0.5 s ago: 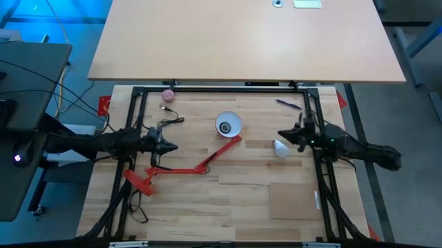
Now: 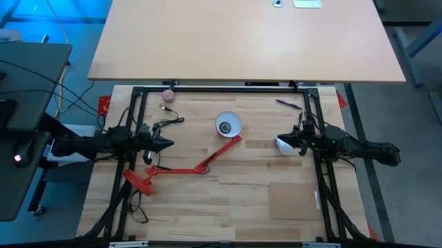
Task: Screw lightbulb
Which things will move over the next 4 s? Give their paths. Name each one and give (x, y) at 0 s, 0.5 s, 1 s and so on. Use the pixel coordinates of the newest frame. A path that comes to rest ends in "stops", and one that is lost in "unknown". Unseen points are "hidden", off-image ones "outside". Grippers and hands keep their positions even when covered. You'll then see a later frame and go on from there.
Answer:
white light bulb: (284, 147) (279, 148) (274, 150) (275, 150) (280, 149) (282, 148) (282, 148) (277, 149) (274, 150)

